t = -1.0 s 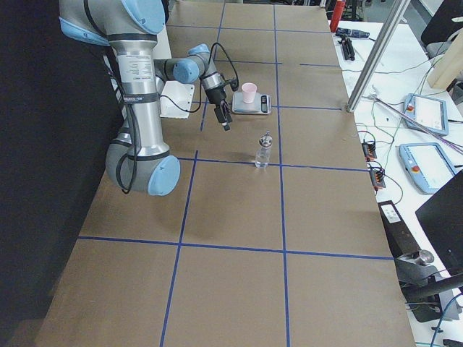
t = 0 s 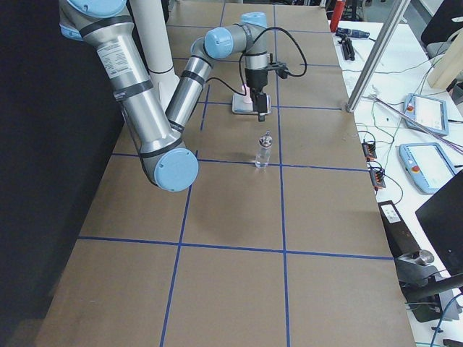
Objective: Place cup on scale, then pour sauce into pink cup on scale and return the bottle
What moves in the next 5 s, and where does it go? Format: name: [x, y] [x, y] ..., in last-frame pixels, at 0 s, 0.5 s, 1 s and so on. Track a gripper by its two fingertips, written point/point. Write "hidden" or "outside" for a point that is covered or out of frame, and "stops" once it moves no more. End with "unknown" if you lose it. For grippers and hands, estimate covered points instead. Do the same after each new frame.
robot's right gripper: [257, 113]/[263, 123] [273, 145]/[282, 164] [266, 192]/[275, 215] [256, 216]/[263, 241] [248, 222]/[252, 247] [248, 218]/[252, 244] [247, 218]/[252, 243] [249, 218]/[253, 243] [254, 218]/[257, 244] [260, 218]/[262, 244] [261, 218]/[263, 244]

